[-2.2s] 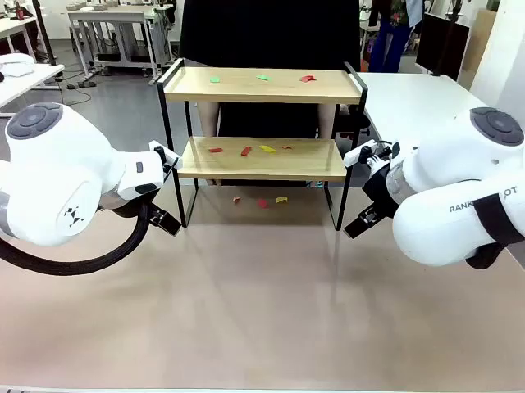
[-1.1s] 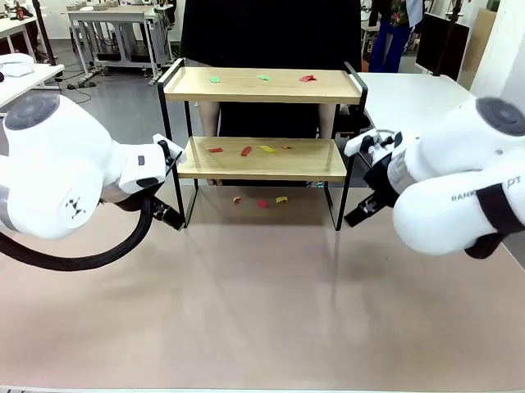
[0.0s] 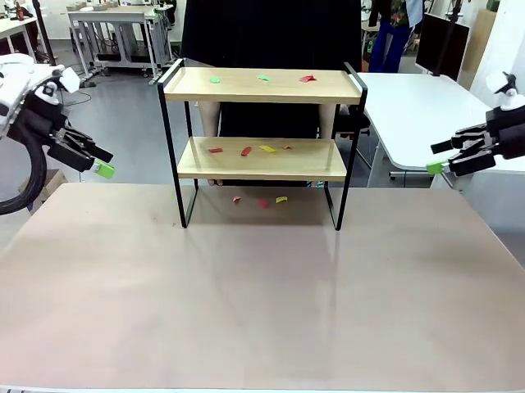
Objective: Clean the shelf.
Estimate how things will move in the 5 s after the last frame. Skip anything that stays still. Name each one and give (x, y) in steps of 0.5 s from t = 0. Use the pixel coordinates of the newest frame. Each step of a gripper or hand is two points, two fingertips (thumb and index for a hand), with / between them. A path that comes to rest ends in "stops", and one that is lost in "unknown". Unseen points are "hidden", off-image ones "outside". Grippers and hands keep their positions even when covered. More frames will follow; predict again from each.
turquoise microfiber duster: (316, 183) (316, 183) (316, 183) (316, 183) (316, 183) (316, 183) (316, 183) (316, 183) (316, 183) (334, 166) (365, 138)
hand on the right: (316, 172)/(317, 181) (316, 172)/(317, 181) (316, 172)/(317, 181) (316, 172)/(317, 181) (316, 172)/(317, 182) (316, 173)/(316, 182) (316, 173)/(316, 183) (316, 173)/(316, 183) (315, 173)/(315, 183) (333, 155)/(330, 164) (362, 123)/(356, 130)
robot's left gripper: (112, 175)/(112, 159) (110, 180)/(112, 163) (112, 177)/(114, 162) (108, 162)/(117, 150) (113, 165)/(122, 150) (111, 160)/(119, 145) (99, 152)/(109, 136) (94, 146)/(104, 130) stops
robot's right gripper: (431, 151)/(426, 168) (430, 152)/(427, 168) (429, 151)/(427, 166) (443, 150)/(452, 166) (447, 149)/(455, 167) (449, 145)/(456, 162) (453, 138)/(459, 154) stops

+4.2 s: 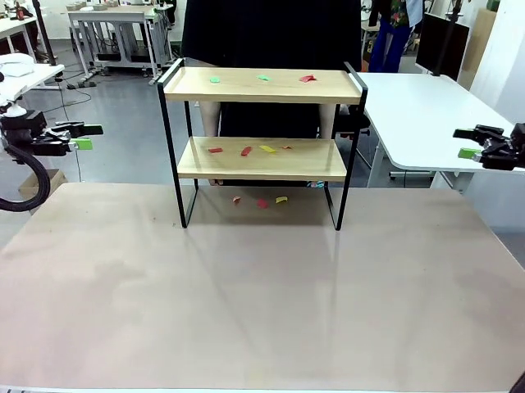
turquoise microfiber duster: (316, 183) (346, 155) (377, 126) (390, 112) stops
hand on the right: (315, 174)/(314, 183) (344, 142)/(340, 150) (374, 110)/(367, 117) (389, 95)/(383, 101) (390, 97)/(383, 102) (390, 97)/(383, 102) (388, 95)/(382, 101) stops
robot's right gripper: (454, 135)/(460, 151) (454, 135)/(460, 151) (454, 135)/(460, 151) (454, 135)/(460, 151) (454, 135)/(460, 151) (458, 132)/(464, 148) (508, 91)/(511, 99) (517, 56)/(507, 55) (462, 78)/(438, 85) (447, 89)/(421, 98) (448, 94)/(420, 103)

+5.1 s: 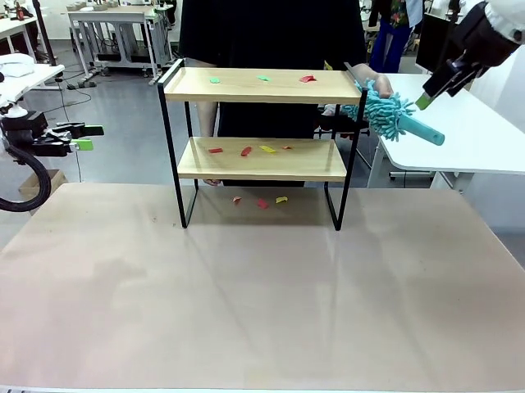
turquoise microfiber duster: (390, 115) (390, 115) (390, 115) (390, 115) (391, 115) (391, 118) (391, 122) (391, 126) (390, 130) (391, 131) (402, 142)
hand on the right: (385, 97)/(380, 102) (385, 97)/(380, 102) (385, 97)/(380, 102) (385, 96)/(380, 102) (387, 96)/(383, 103) (392, 99)/(393, 105) (397, 102)/(403, 107) (367, 129)/(374, 136) (318, 167)/(319, 177) stops
robot's right gripper: (449, 97)/(420, 107) (446, 129)/(415, 137) (436, 136)/(412, 141) (428, 141)/(414, 143) (423, 143)/(418, 144) (424, 144)/(419, 144) (424, 144)/(419, 145) (424, 145)/(419, 145) (424, 145)/(419, 145) (424, 145)/(419, 145) (449, 142)/(444, 143)

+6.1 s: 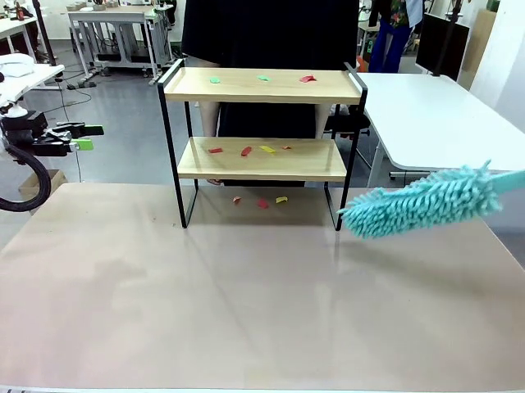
turquoise microfiber duster: (453, 197) (420, 219) (387, 241) (375, 250) (376, 250) (376, 250) (376, 250) (376, 250) (370, 249) (339, 236) (297, 213)
hand on the left: (221, 174)/(221, 183) (221, 174)/(221, 183) (221, 174)/(221, 183) (227, 174)/(225, 183) (234, 175)/(231, 185) (238, 179)/(233, 194) (239, 180)/(234, 196) (239, 180)/(234, 196) (239, 181)/(234, 196) (240, 183)/(234, 196) (234, 176)/(230, 186)
hand on the right: (314, 170)/(315, 179) (314, 170)/(315, 179) (314, 170)/(315, 179) (314, 170)/(315, 179) (315, 170)/(316, 179) (318, 170)/(319, 180) (327, 172)/(330, 183) (325, 166)/(327, 177) (319, 170)/(320, 180) (314, 173)/(314, 182) (312, 173)/(312, 182)
robot's right gripper: outside (480, 226)/(482, 230) (461, 241)/(464, 245) (462, 242)/(465, 246) (462, 242)/(465, 246) (462, 242)/(465, 246) (462, 242)/(465, 246) (462, 242)/(465, 246) (462, 242)/(465, 246) (421, 244)/(422, 247) (367, 220)/(365, 223)

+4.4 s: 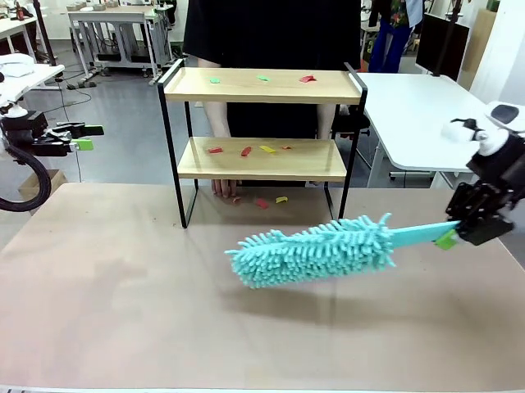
turquoise microfiber duster: (349, 247) (304, 213) (287, 212) (284, 212) (260, 217) (245, 215) (236, 214) (234, 216) (232, 214) (223, 209) (210, 204)
hand on the left: (240, 183)/(234, 196) (236, 179)/(231, 189) (225, 170)/(224, 179) (218, 170)/(218, 179) stops
robot's right gripper: (434, 246)/(436, 249) (378, 217)/(376, 220) (355, 228)/(353, 230) (345, 229)/(342, 231) (309, 236)/(305, 238) (284, 240)/(279, 240) (265, 248)/(261, 249) (260, 253)/(256, 253) (250, 252)/(245, 252) (235, 250)/(230, 249) (218, 243)/(213, 242)

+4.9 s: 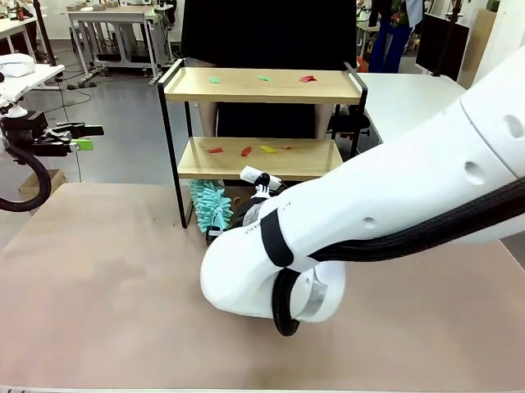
turquoise microfiber duster: (212, 205) (206, 200) (203, 201) (205, 201) (220, 198) (247, 198) (276, 200) (304, 201) (326, 201) stops
robot's right gripper: (221, 246)/(216, 245) (212, 238)/(207, 236) (209, 246)/(204, 245) (209, 248)/(204, 247) (225, 244)/(220, 242) (250, 245)/(246, 243) (277, 248)/(273, 246) (308, 248)/(304, 246) (335, 253)/(331, 251) (330, 259)/(326, 257) (323, 238)/(319, 236)

